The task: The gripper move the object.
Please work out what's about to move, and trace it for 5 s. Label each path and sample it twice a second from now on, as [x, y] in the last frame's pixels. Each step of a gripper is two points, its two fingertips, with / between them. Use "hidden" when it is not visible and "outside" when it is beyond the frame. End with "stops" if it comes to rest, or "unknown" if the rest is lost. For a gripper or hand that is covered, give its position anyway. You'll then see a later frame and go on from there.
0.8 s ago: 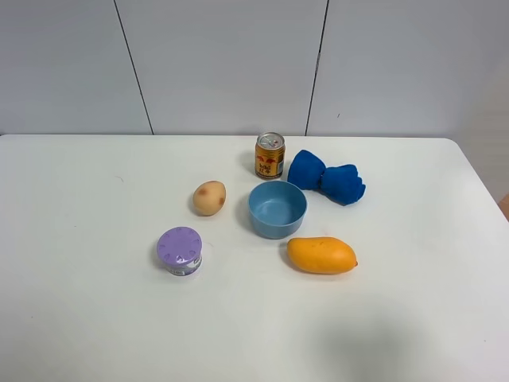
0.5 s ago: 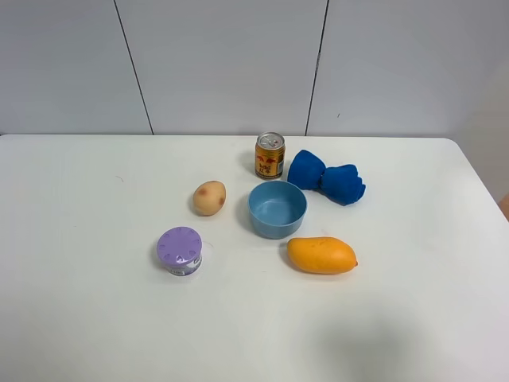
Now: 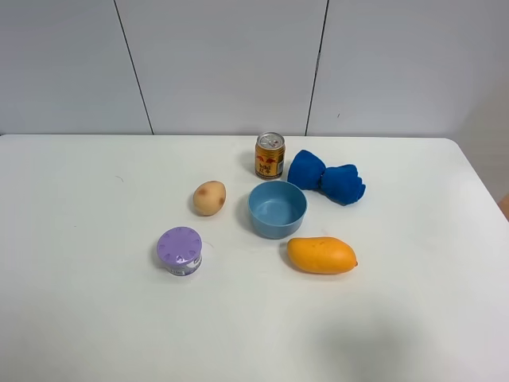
tan potato with brown spots: [209, 198] [209, 198] [209, 198] [209, 198] [209, 198] [209, 198] [210, 199] [211, 200] [211, 200] [215, 158] [264, 135]
black robot gripper: outside outside outside [118, 127]/[125, 116] [172, 169]/[180, 161] [199, 186]/[206, 179] [204, 191]/[214, 184] [206, 196]/[220, 188] [209, 201]/[226, 192] [213, 160]/[228, 149] [265, 142]/[276, 127]

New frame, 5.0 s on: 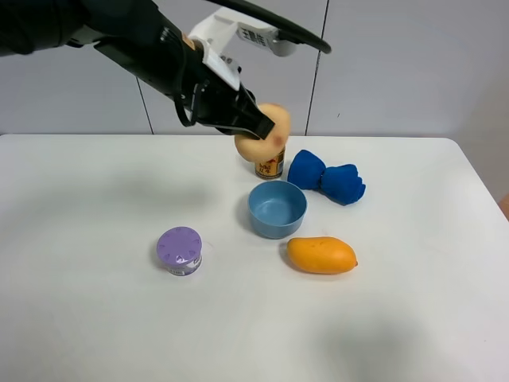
tan potato with brown spots: [262, 133] [285, 155] [292, 175] [275, 192] [271, 197] [269, 200] stops
black robot gripper: [263, 139]/[274, 124] [290, 175]/[299, 162] [300, 201]/[308, 189] [286, 215]/[291, 201] [230, 170]/[235, 155] [164, 110]/[171, 96] [99, 51]/[106, 36] outside outside outside outside

